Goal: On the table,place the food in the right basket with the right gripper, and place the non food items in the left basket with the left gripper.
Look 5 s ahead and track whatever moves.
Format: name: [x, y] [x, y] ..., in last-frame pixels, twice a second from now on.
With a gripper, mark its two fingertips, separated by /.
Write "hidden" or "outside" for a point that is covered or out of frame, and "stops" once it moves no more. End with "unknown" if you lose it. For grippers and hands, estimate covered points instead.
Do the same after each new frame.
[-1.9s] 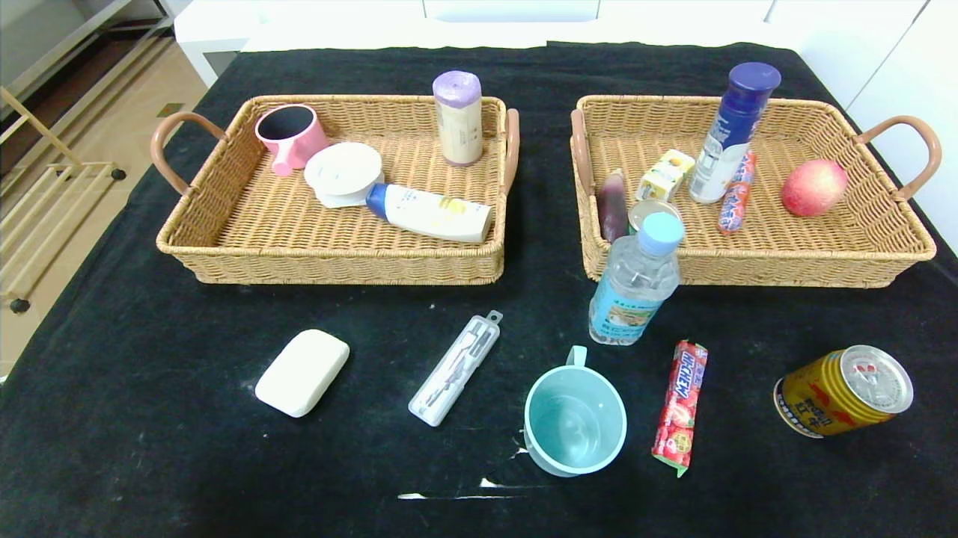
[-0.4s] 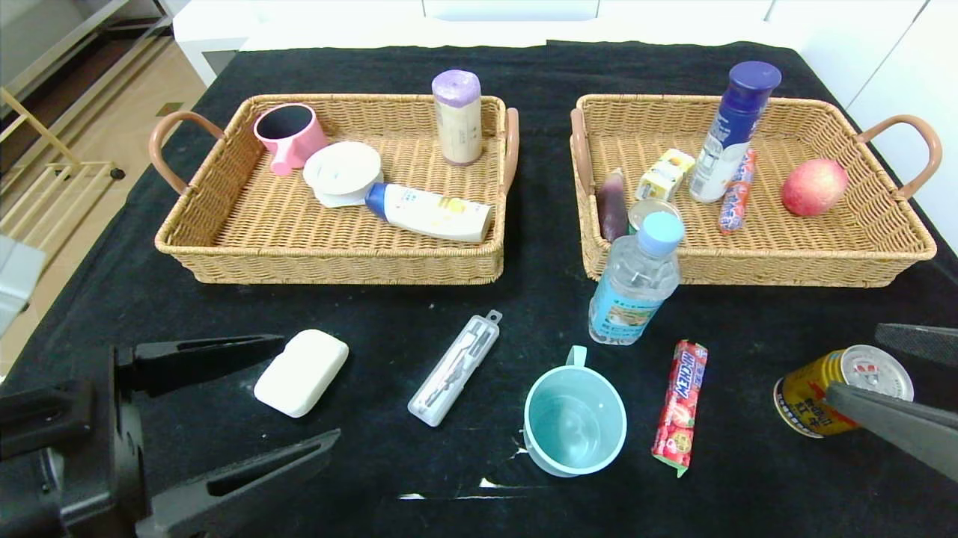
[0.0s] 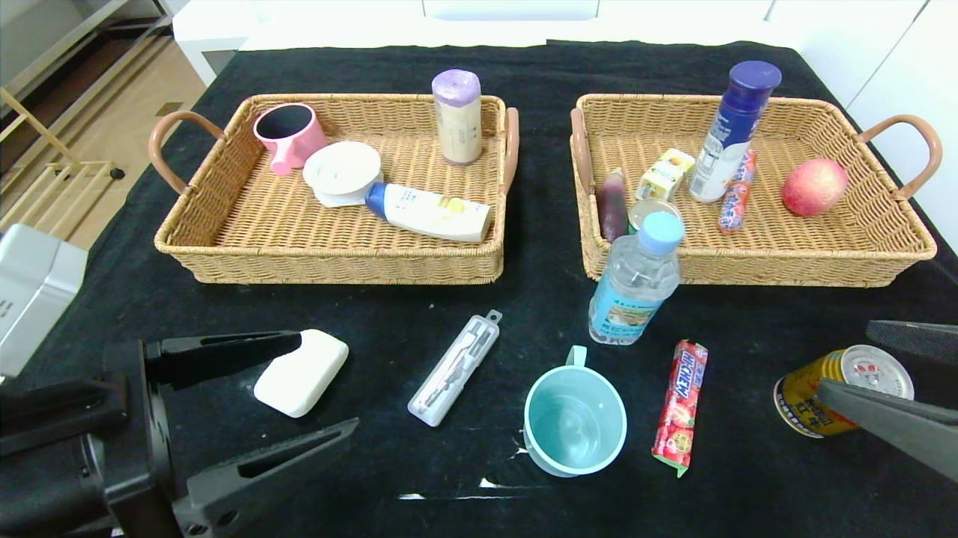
gold drink can: [843, 392] [843, 392] [843, 392] [843, 392] [843, 392] [843, 392] [843, 392] [839, 391] [837, 390] [838, 389] [851, 364]
robot's left gripper: [297, 344]/[348, 430] [290, 337]/[344, 420] [281, 332]/[337, 410] [279, 329]/[337, 404] [276, 327]/[334, 403] [272, 327]/[330, 405] [268, 327]/[326, 407] stops
robot's right gripper: [825, 387]/[873, 330] [837, 355]/[901, 312] [889, 348]/outside [840, 365]/[949, 370] [802, 375]/[908, 386] [797, 381]/[903, 394] [779, 379]/[879, 397] [787, 384]/[864, 399] [791, 389]/[861, 402] [787, 393]/[856, 406] [809, 367]/[879, 377]

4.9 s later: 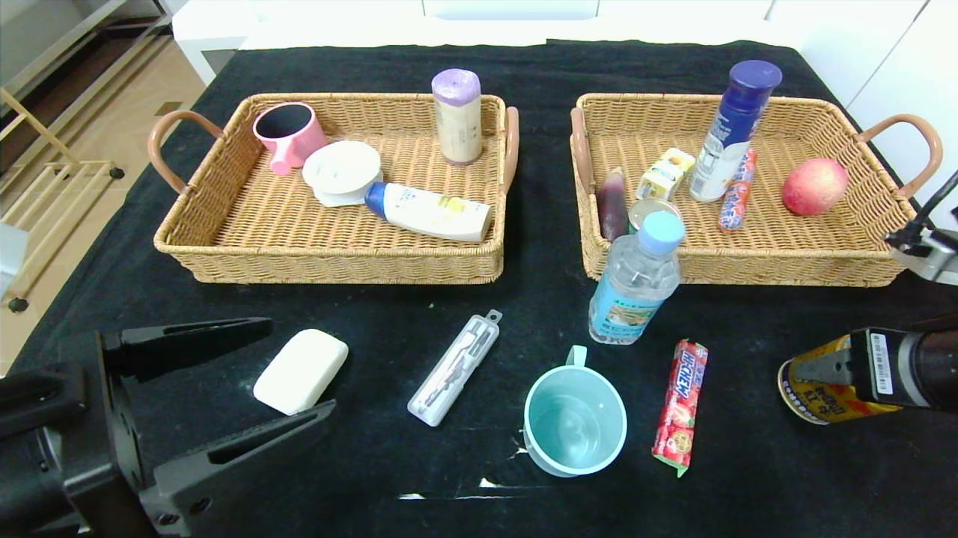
gold drink can: [849, 378] [866, 274] [847, 210] [827, 164] [811, 179] [785, 193] stops
robot's left gripper: [269, 330]/[326, 413] [267, 329]/[324, 413] [257, 324]/[314, 411] [251, 319]/[308, 408] [250, 317]/[307, 406] [250, 318]/[307, 408] [249, 318]/[307, 407] [249, 318]/[306, 407] [251, 320]/[309, 411] [245, 315]/[308, 401] [247, 316]/[309, 402]
robot's right gripper: [804, 375]/[874, 387] [822, 274]/[892, 286] [818, 171]/[883, 189] [797, 150]/[854, 168] [783, 166]/[838, 183] [779, 168]/[848, 187] [777, 197]/[860, 212] [768, 298]/[858, 289] [751, 344]/[835, 325] [679, 325]/[774, 308] [621, 323]/[721, 307]

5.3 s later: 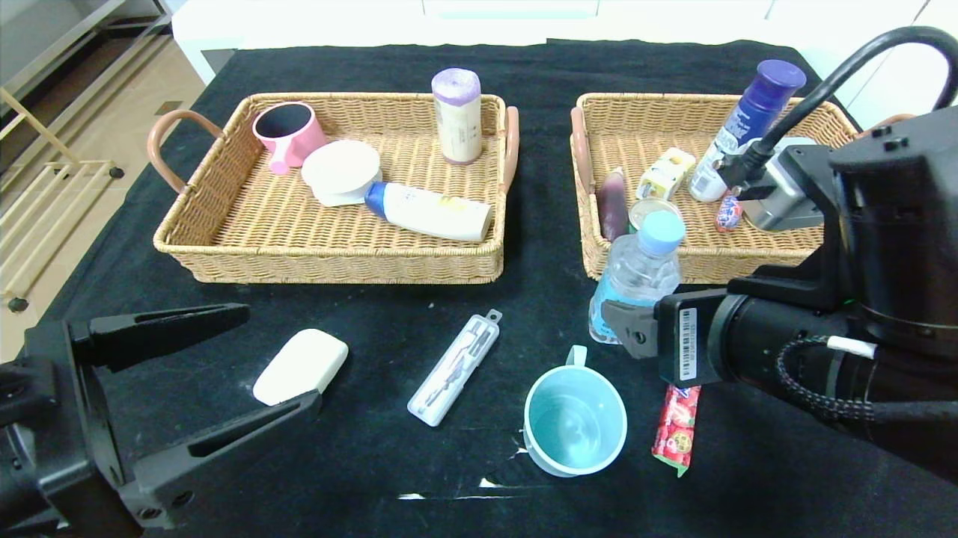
clear water bottle with light blue cap: [636, 281] [636, 281] [636, 281] [636, 281] [637, 281] [638, 279] [640, 276] [649, 265] [673, 195] [669, 143] [661, 134]
robot's right gripper: [612, 306]/[714, 295] [592, 285]/[694, 279] [593, 279]/[693, 275] [596, 271]/[693, 270] [587, 256]/[682, 257] [609, 257]/[667, 258] [609, 259]/[667, 259] [614, 249]/[674, 246] [641, 181]/[707, 181] [638, 106]/[703, 109] [632, 111]/[688, 113]

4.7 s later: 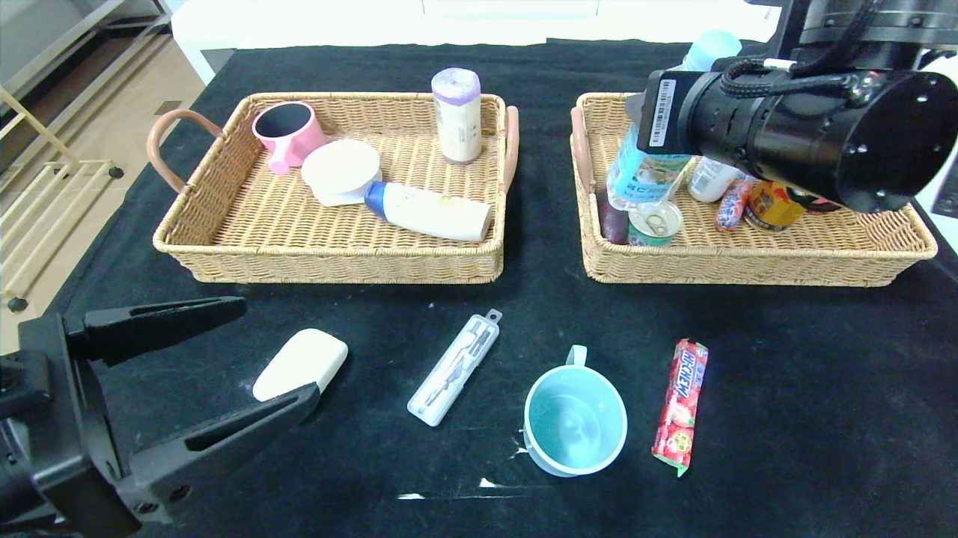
clear water bottle with light blue cap: [666, 129] [658, 136] [650, 144] [653, 141] [656, 136] [657, 136] [651, 143] stops
robot's left gripper: [245, 309]/[308, 395] [245, 310]/[308, 395] [246, 310]/[309, 396] [249, 312]/[312, 397] [253, 315]/[316, 399] [254, 315]/[316, 400] [257, 318]/[319, 402] [261, 322]/[323, 407] stops
robot's right gripper: [634, 106]/[696, 108] [625, 122]/[680, 123] [623, 139]/[675, 139] [614, 143]/[682, 142] [616, 135]/[697, 135] [634, 170]/[725, 165] [651, 223]/[748, 208] [676, 291]/[773, 279] [693, 351]/[793, 354] [664, 374]/[761, 383] [650, 393]/[743, 408]

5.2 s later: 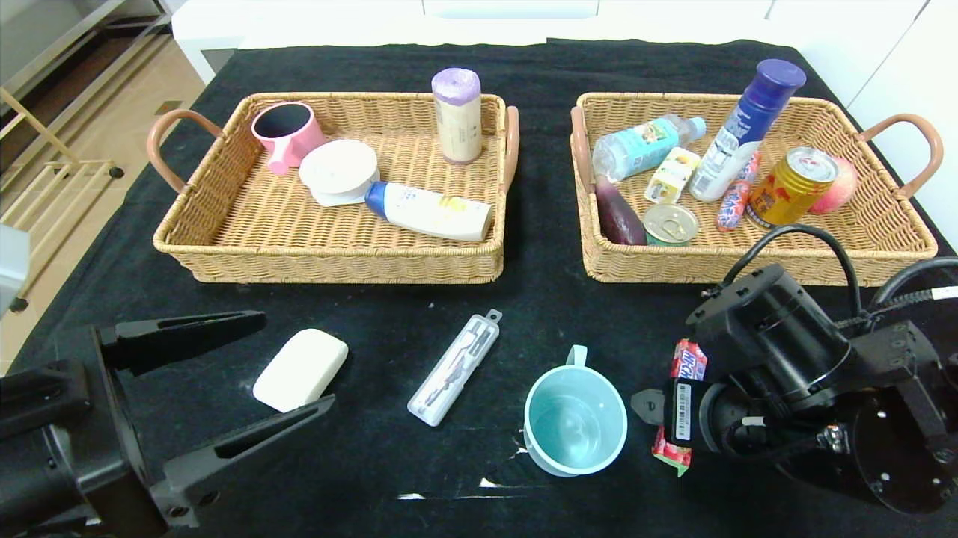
red Hi-Chew candy pack: [680, 407] [680, 407] [686, 407] [698, 395] [711, 376] [720, 306] [730, 236] [735, 176] [721, 160] [714, 161] [698, 197]
robot's right gripper: [642, 401]/[734, 417] [662, 409]/[708, 417] [675, 413]/[693, 416] [677, 414]/[695, 417] [700, 388]/[719, 390] [732, 281]/[751, 285] [738, 216]/[756, 220] [720, 185]/[736, 190] [709, 173]/[725, 177] [703, 174]/[719, 177] [686, 172]/[736, 180]

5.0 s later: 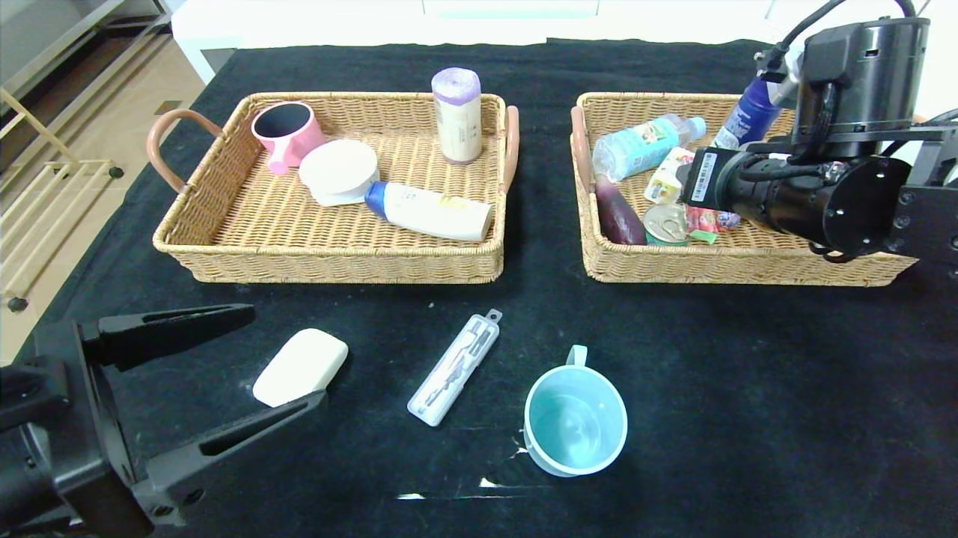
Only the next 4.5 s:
robot's left gripper: [254, 316]/[317, 401] [254, 317]/[317, 402] [253, 321]/[315, 412] [258, 327]/[320, 421] [280, 343]/[339, 437] [292, 336]/[362, 414] [328, 343]/[406, 401] [349, 278]/[432, 315] [357, 287]/[434, 338] [377, 308]/[445, 372]
robot's right gripper: [686, 172]/[736, 180] [671, 172]/[742, 184] [633, 216]/[714, 212] [653, 309]/[708, 260] [692, 322]/[736, 264] [701, 320]/[747, 266] [722, 297]/[771, 247] [729, 285]/[780, 237] stops

